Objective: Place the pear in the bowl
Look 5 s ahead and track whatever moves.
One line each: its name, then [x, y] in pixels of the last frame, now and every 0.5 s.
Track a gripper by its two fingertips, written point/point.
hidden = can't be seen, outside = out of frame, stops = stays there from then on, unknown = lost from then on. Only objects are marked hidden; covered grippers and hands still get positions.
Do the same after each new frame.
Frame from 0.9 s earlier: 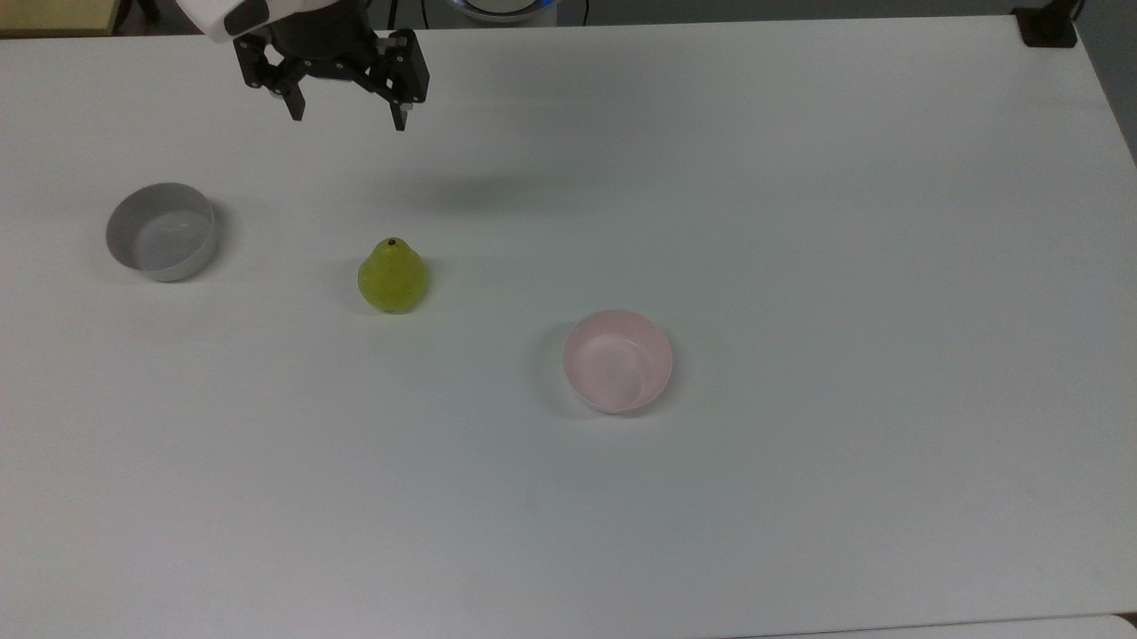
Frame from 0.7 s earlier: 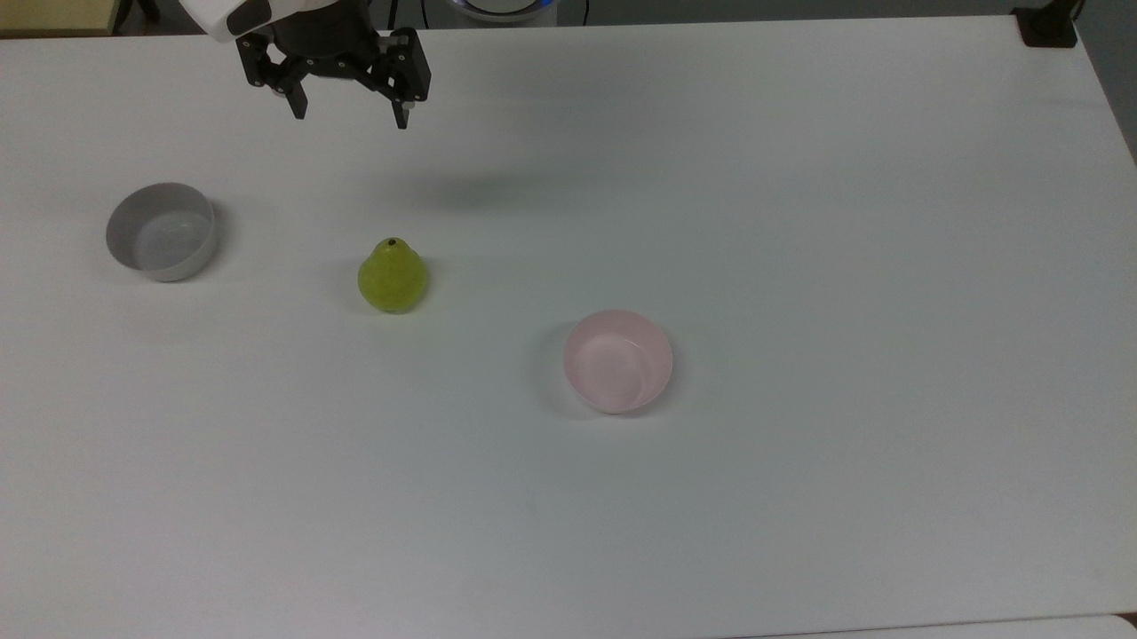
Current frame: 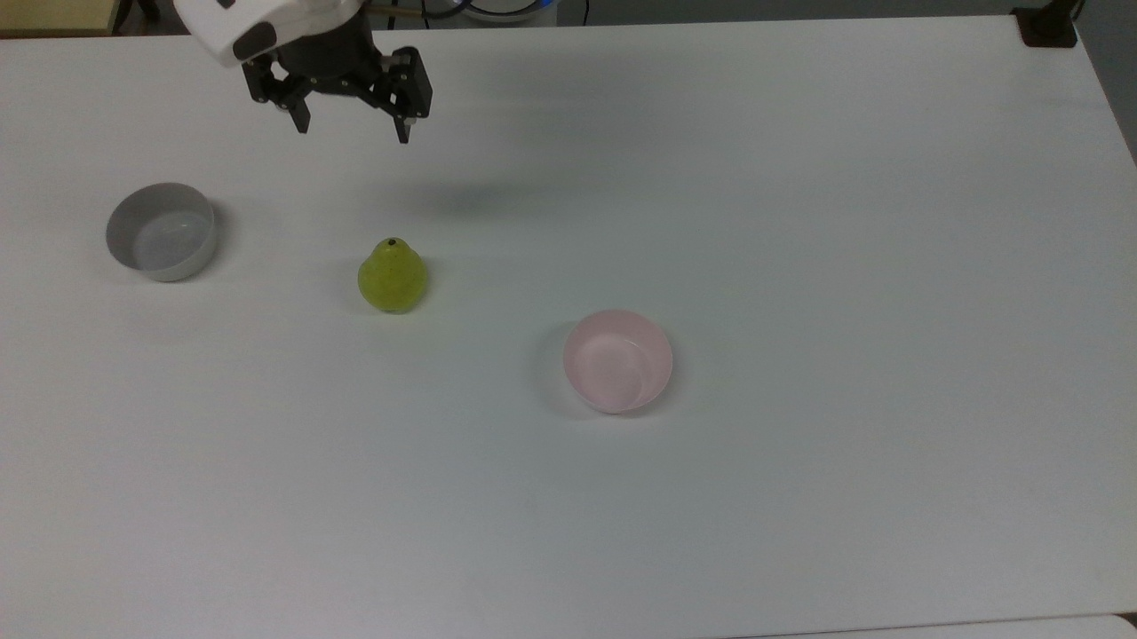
green pear: [393, 277] [393, 277] [392, 277] [382, 277] [378, 270] [426, 258] [539, 301] [593, 340] [609, 363] [615, 374] [615, 373]
gripper: [310, 127]/[400, 136] [309, 209]/[392, 215] [353, 274]/[431, 276] [349, 280]/[415, 281] [348, 279]/[408, 280] [372, 254]/[438, 259] [522, 304]/[588, 314] [557, 347]/[621, 358] [584, 352]/[646, 363] [576, 348]/[658, 362] [489, 272]/[579, 287]

